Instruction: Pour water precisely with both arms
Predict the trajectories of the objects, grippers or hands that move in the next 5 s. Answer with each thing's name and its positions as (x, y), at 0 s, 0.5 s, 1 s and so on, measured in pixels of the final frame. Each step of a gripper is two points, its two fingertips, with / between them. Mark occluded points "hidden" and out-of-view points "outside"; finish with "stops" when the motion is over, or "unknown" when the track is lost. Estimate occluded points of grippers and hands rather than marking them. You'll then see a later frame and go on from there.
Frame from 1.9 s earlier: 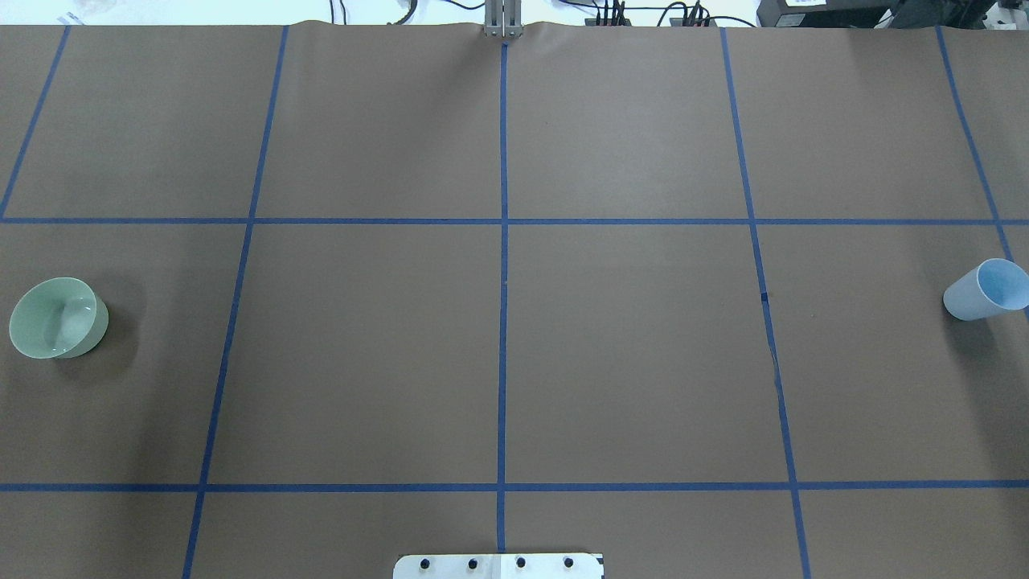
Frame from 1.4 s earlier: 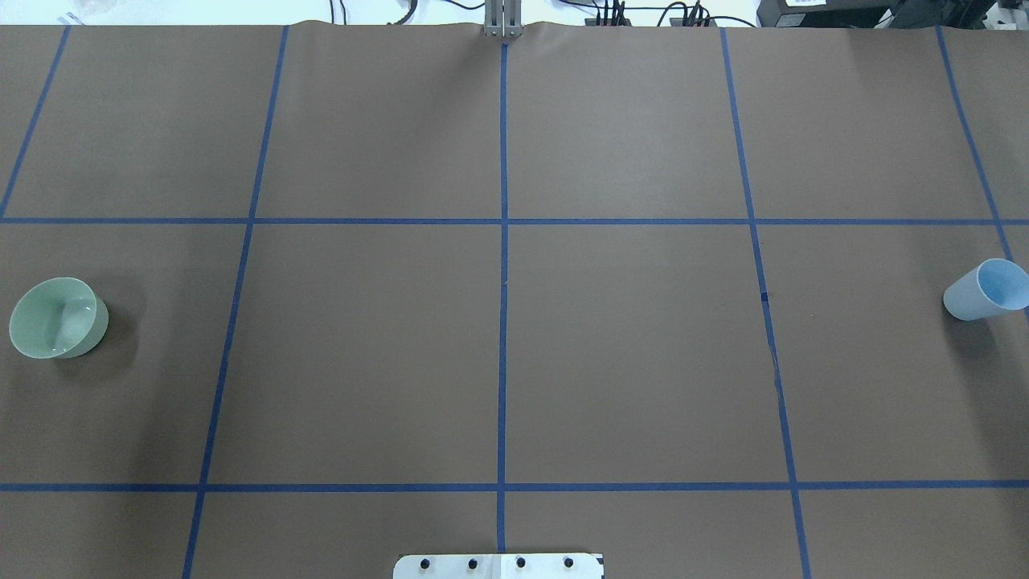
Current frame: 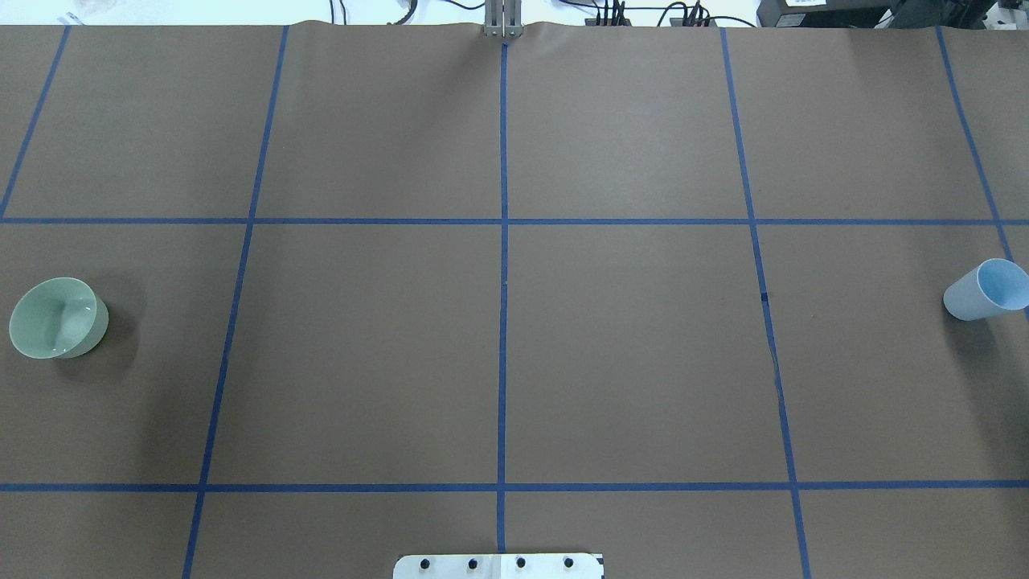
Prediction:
pale green bowl: (58, 318) (58, 318) (58, 318) (67, 317) (82, 314) (97, 311) (171, 260) (280, 259) (398, 275) (510, 291) (514, 285)
robot's left gripper: outside outside outside/(8, 263) outside/(41, 293) (29, 302)/(49, 308) (60, 301)/(61, 301) (133, 252)/(134, 252) (288, 238)/(289, 238) (450, 268)/(452, 268) (473, 281)/(475, 282) (444, 242)/(481, 245)

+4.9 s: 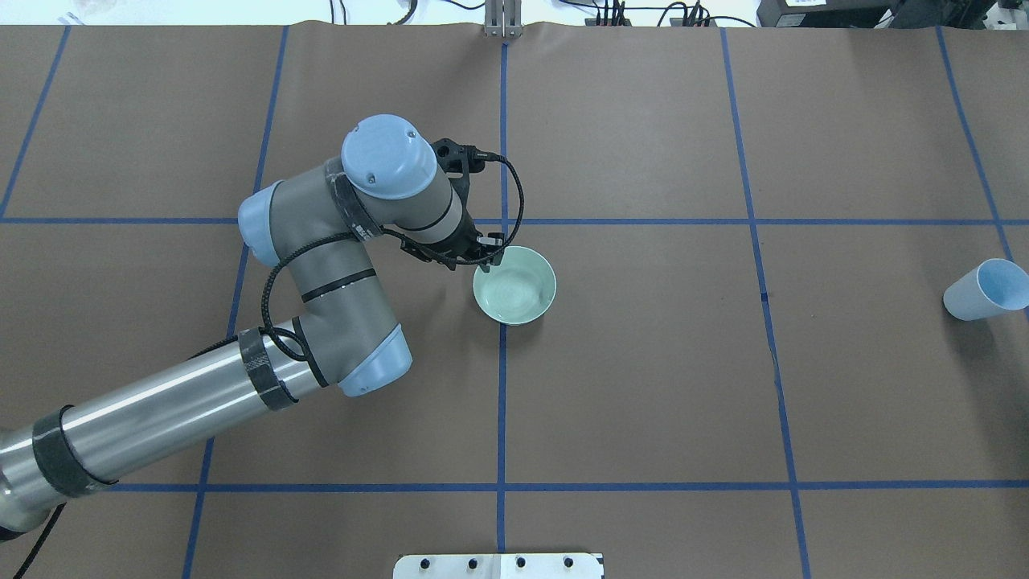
robot's left gripper: (456, 260)/(484, 262) (348, 170)/(409, 180) (94, 100)/(156, 127) outside outside outside stops
robot's right gripper: outside outside outside (973, 195)/outside (950, 231)/(1026, 251) (942, 258)/(1012, 288) (944, 271)/(1010, 302) (954, 279)/(1015, 312) (960, 279)/(1020, 312) (955, 279)/(1015, 310) (964, 279)/(1022, 309)

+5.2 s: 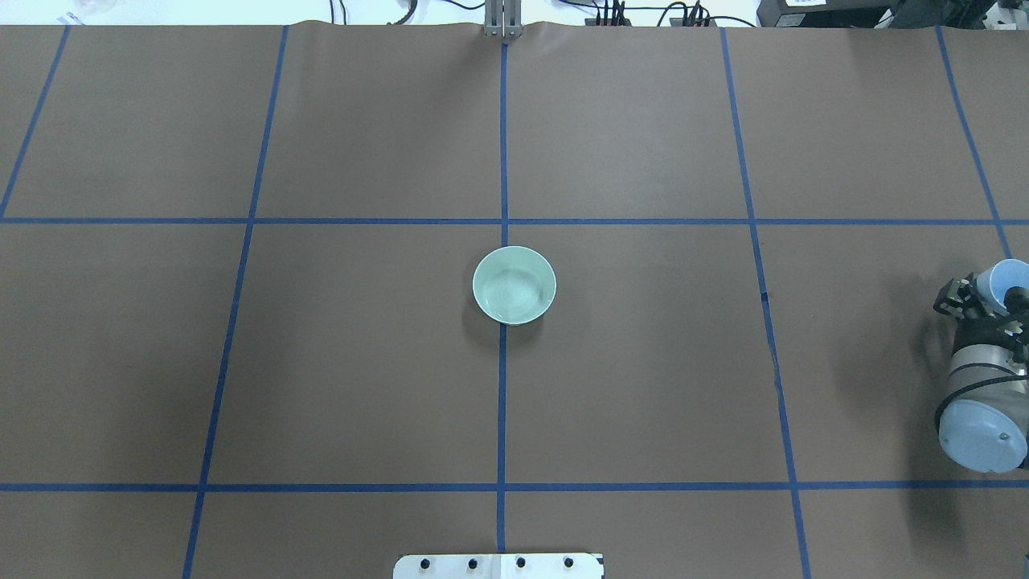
light blue cup: (998, 289) (1007, 269) (986, 227) (895, 193) (809, 185) (726, 216) (665, 238) (604, 251) (577, 269) (567, 290) (564, 293)
robot's right gripper: (969, 278)/(1020, 304) (985, 260)/outside (953, 221)/(1002, 234) (849, 182)/(897, 185) (777, 194)/(823, 180) (696, 237)/(727, 205) (646, 271)/(668, 236) (585, 274)/(611, 240) (548, 296)/(576, 260) (551, 307)/(577, 267) (550, 316)/(576, 276)

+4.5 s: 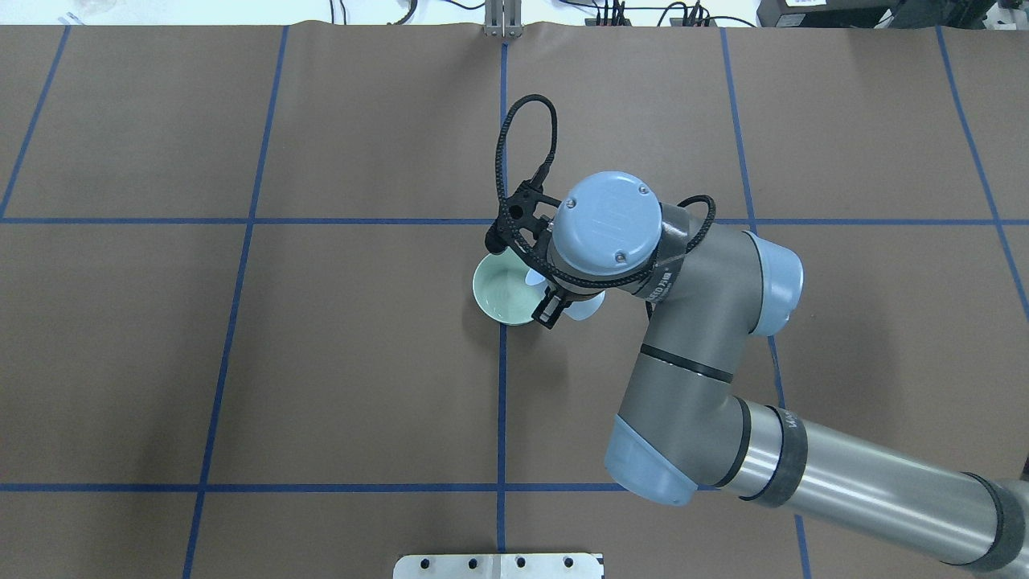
light blue cup: (568, 289) (564, 293) (561, 296) (558, 299) (544, 296) (531, 293) (538, 263) (579, 242) (641, 220) (702, 191) (783, 188)
robot's right gripper: (550, 306)/(577, 266) (551, 316)/(577, 276) (545, 319)/(572, 279) (542, 320)/(570, 278) (534, 321)/(563, 277) (522, 319)/(551, 275) (514, 288)/(547, 246) (561, 262)/(600, 226) (613, 235)/(660, 208) (676, 198)/(727, 186) (758, 194)/(811, 193)

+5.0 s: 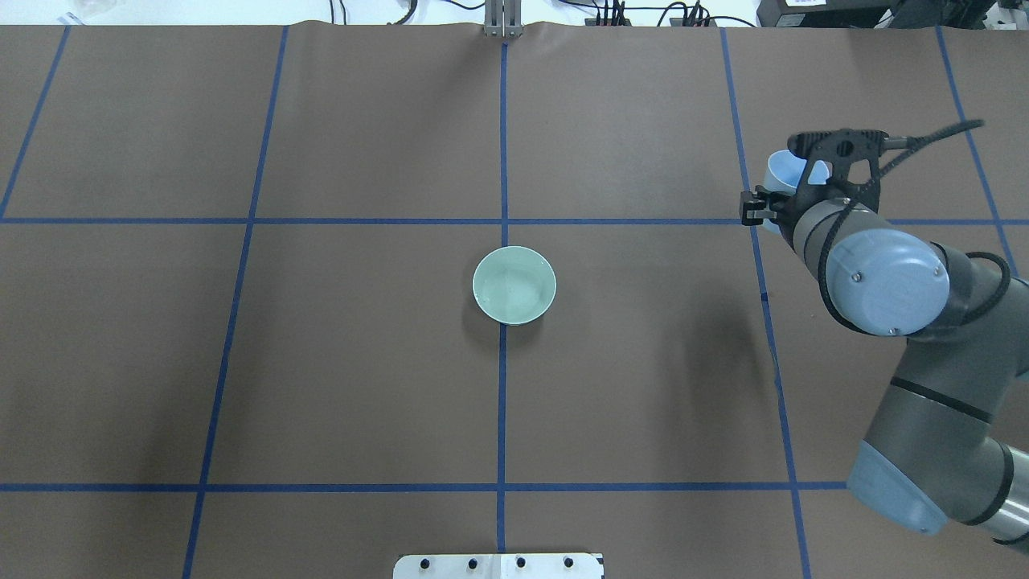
light blue cup: (786, 188) (804, 209) (822, 230) (839, 251) stops
robot's left gripper: outside outside outside outside outside outside outside outside (10, 150)/(64, 160) (187, 187)/(244, 187) (347, 233)/(409, 228)
robot's right gripper: (762, 195)/(814, 194) (808, 226)/(856, 230) (814, 238)/(861, 241) (811, 234)/(873, 241) (812, 220)/(876, 226) (829, 183)/(895, 184) (891, 158)/(959, 151) (995, 151)/outside outside outside outside

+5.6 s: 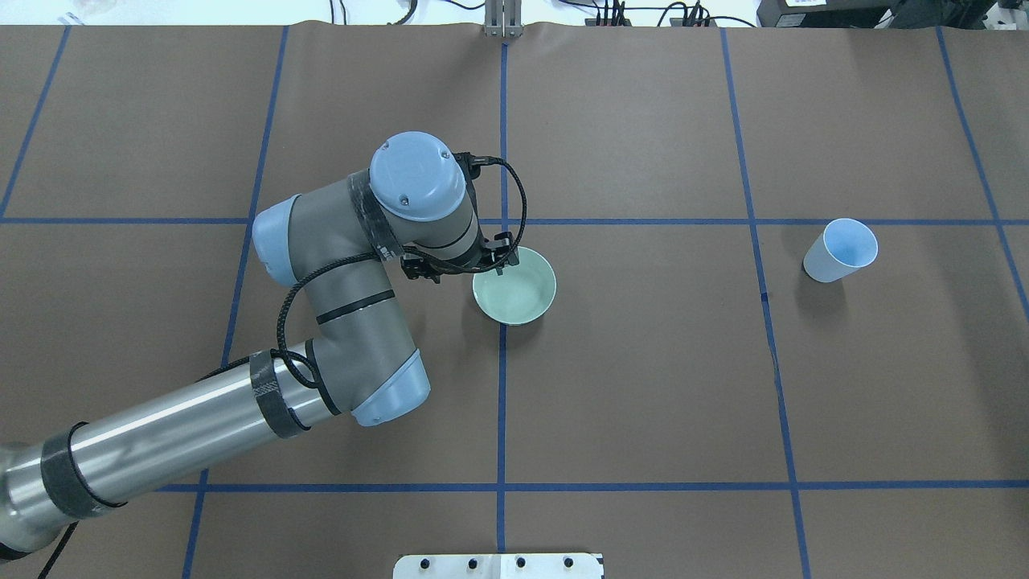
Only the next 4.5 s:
pale green bowl: (514, 285) (514, 285) (516, 285) (473, 277) (337, 272) (204, 265) (75, 259) (60, 266) stops
robot's left gripper: (440, 274)/(498, 267) (457, 291)/(495, 287) (480, 289)/(481, 289) (448, 273)/(450, 273) (293, 262)/(295, 262) (153, 255)/(154, 255) (53, 242)/(54, 243) (33, 247)/(35, 248) (18, 233)/(40, 247) outside

